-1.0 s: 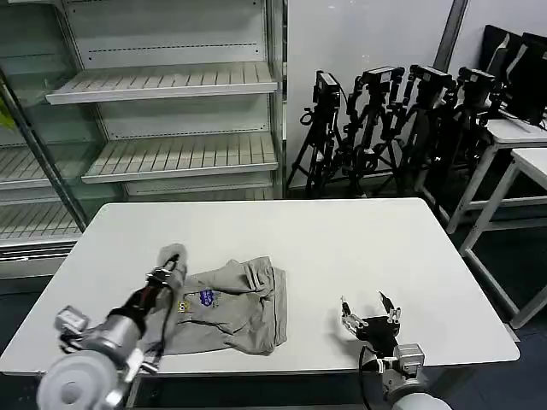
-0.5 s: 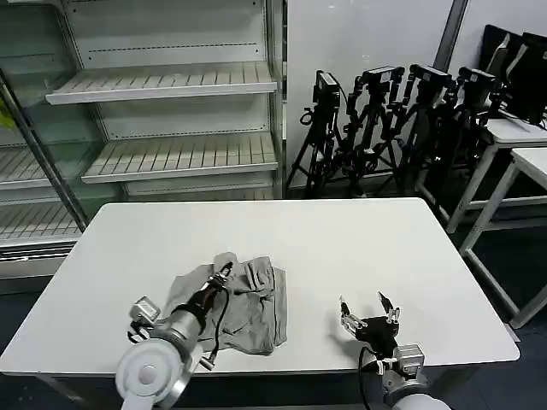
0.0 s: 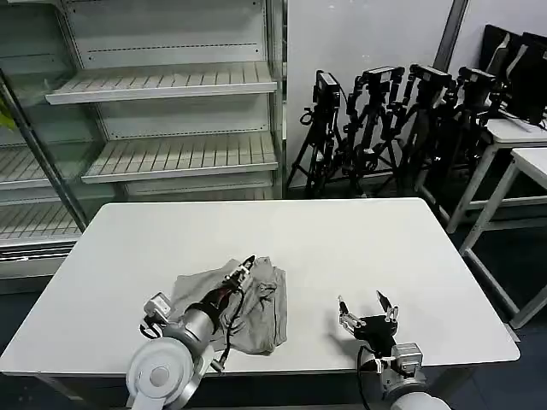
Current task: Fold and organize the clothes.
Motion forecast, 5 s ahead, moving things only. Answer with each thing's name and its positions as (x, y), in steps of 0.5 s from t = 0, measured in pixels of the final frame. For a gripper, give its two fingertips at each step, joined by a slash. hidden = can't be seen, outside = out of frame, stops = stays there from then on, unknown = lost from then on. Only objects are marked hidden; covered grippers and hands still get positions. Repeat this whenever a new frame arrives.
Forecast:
gray polo shirt: (228, 308) (228, 308) (228, 308) (228, 308) (221, 308) (209, 307) (197, 307) (101, 296) (132, 289) (194, 283) (237, 281)
robot's left gripper: (237, 271)/(255, 255) (216, 280)/(237, 266) (162, 294)/(187, 284) (175, 307)/(195, 294) (202, 301)/(202, 300) (202, 303)/(202, 302) (168, 293)/(169, 293) (73, 270)/(74, 269) (154, 263)/(154, 263) (227, 266)/(253, 263) (257, 253)/(285, 254)
robot's right gripper: (340, 292)/(371, 287) (342, 292)/(374, 288) (346, 293)/(378, 288) (351, 295)/(383, 290) (357, 293)/(389, 289) (353, 293)/(386, 289) (352, 292)/(385, 287) (346, 290)/(379, 286) (339, 291)/(372, 286) (337, 293)/(370, 288) (336, 286)/(369, 280)

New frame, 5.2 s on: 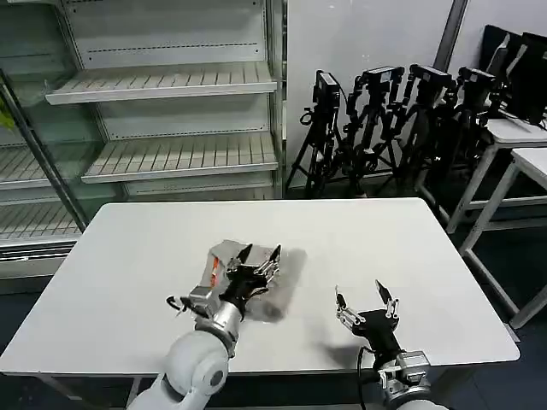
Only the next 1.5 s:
robot's left gripper: (252, 246)/(281, 247) (216, 250)/(247, 250) (161, 264)/(197, 263) (141, 276)/(181, 275)
robot's right gripper: (337, 283)/(370, 277) (332, 275)/(366, 268) (334, 272)/(368, 266) (330, 271)/(364, 266)

